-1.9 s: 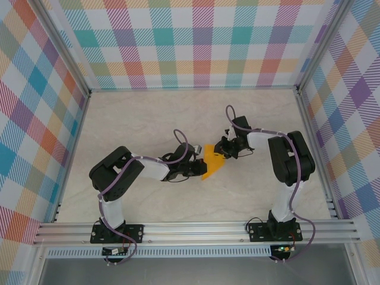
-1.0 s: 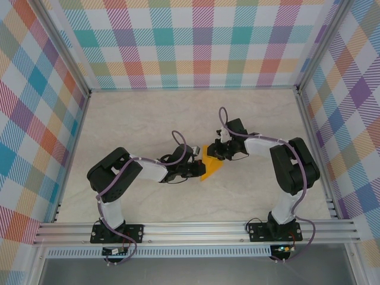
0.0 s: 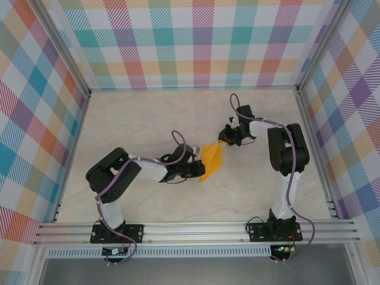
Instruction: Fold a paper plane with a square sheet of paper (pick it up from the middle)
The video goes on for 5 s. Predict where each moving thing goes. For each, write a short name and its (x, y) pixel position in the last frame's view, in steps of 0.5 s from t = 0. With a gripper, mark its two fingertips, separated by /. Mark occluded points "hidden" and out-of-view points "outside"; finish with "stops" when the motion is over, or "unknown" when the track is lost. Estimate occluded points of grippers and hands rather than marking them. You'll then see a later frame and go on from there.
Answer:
robot's left gripper: (204, 172)/(204, 172) (204, 172)/(204, 172) (203, 172)/(203, 172) (202, 169)/(202, 169) (206, 171)/(206, 171) (205, 175)/(206, 175) (204, 176)/(205, 176) (203, 178)/(204, 178) (201, 181)/(202, 180) (199, 181)/(200, 181) (195, 181)/(196, 181)
robot's right gripper: (219, 140)/(220, 141) (218, 144)/(219, 145) (206, 160)/(206, 160) stops

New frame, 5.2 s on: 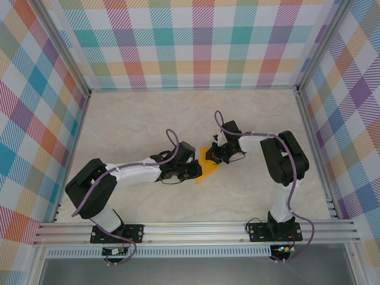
robot's right gripper: (205, 161)/(205, 161) (205, 161)/(205, 161) (205, 161)/(205, 161) (204, 160)/(205, 160) (201, 166)/(202, 166) (201, 168)/(202, 169) (202, 168)/(202, 168) (200, 173)/(201, 174) (202, 171)/(202, 172) (205, 164)/(206, 164) (210, 155)/(211, 155)

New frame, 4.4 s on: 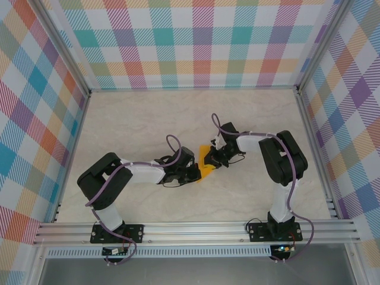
orange folded paper: (207, 161) (207, 161) (207, 161) (207, 161) (207, 161) (207, 161) (207, 161) (206, 161) (202, 153) (199, 142) (198, 137)
robot's left gripper: (199, 178)/(199, 178) (199, 178)/(199, 178) (200, 178)/(200, 178) (198, 178)/(201, 177) (183, 161)/(193, 158) (174, 168)/(187, 163) (173, 169)/(187, 164) (174, 169)/(188, 164) (176, 167)/(189, 158) (187, 153)/(195, 144) (193, 145)/(195, 141)
robot's right gripper: (205, 165)/(205, 166) (210, 155)/(211, 156) (215, 147)/(216, 147) (221, 139)/(224, 141) (213, 150)/(218, 154) (209, 155)/(214, 159) (207, 155)/(212, 158) (202, 155)/(205, 157) (201, 149)/(201, 149) (197, 135)/(197, 135) (196, 133)/(197, 134)

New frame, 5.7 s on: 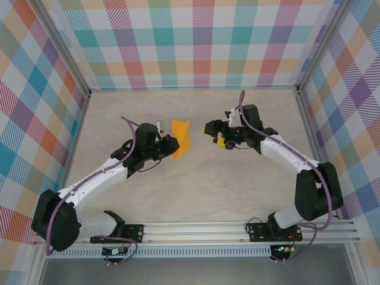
orange folded paper: (180, 138) hidden hidden hidden (183, 157) (186, 159) (188, 162) stops
robot's left gripper: (179, 144)/(179, 144) (168, 150)/(170, 150) (180, 161)/(187, 162) (175, 154)/(191, 151) (138, 166)/(154, 156) (140, 169)/(156, 157) (146, 167)/(161, 156) (155, 167)/(168, 156) (169, 168)/(178, 159) (178, 173)/(186, 166) (182, 170)/(187, 165)
robot's right gripper: (203, 132)/(213, 140) (218, 143)/(233, 150) (228, 148)/(246, 157) (218, 152)/(234, 158) (177, 159)/(189, 161) (176, 169)/(188, 169) (187, 174)/(198, 172) (186, 163)/(196, 165) (190, 166)/(199, 168) (192, 164)/(200, 167) (193, 164)/(200, 167)

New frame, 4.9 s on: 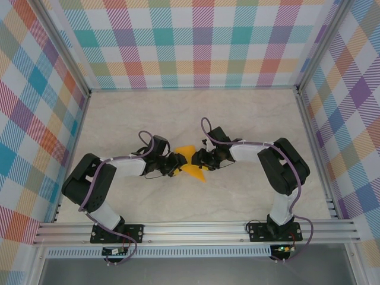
robot's left gripper: (182, 170)/(187, 165) (185, 168)/(187, 166) (187, 165)/(187, 164) (187, 163)/(188, 162) (186, 164)/(187, 163) (181, 161)/(186, 156) (175, 157)/(182, 151) (175, 162)/(182, 157) (178, 160)/(184, 156) (181, 160)/(186, 156) (184, 161)/(188, 158)
robot's right gripper: (193, 164)/(200, 167) (192, 164)/(200, 166) (197, 161)/(208, 158) (191, 172)/(199, 163) (190, 168)/(193, 164) (191, 168)/(191, 167) (190, 161)/(191, 160) (188, 165)/(188, 165) (187, 164)/(187, 164) (190, 165)/(190, 165) (192, 166)/(192, 166)

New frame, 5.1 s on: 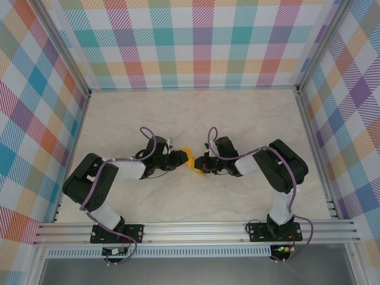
robot's left gripper: (185, 162)/(189, 159) (186, 162)/(190, 160) (187, 162)/(191, 160) (188, 160)/(191, 158) (189, 158)/(192, 156) (190, 159)/(192, 157) (190, 159)/(192, 157) (190, 158)/(192, 156) (189, 153)/(192, 151) (188, 156)/(191, 154) (189, 158)/(191, 157)
robot's right gripper: (192, 166)/(193, 166) (194, 167)/(194, 167) (194, 167)/(194, 167) (192, 166)/(194, 167) (195, 165)/(198, 166) (195, 165)/(200, 164) (191, 164)/(196, 162) stops

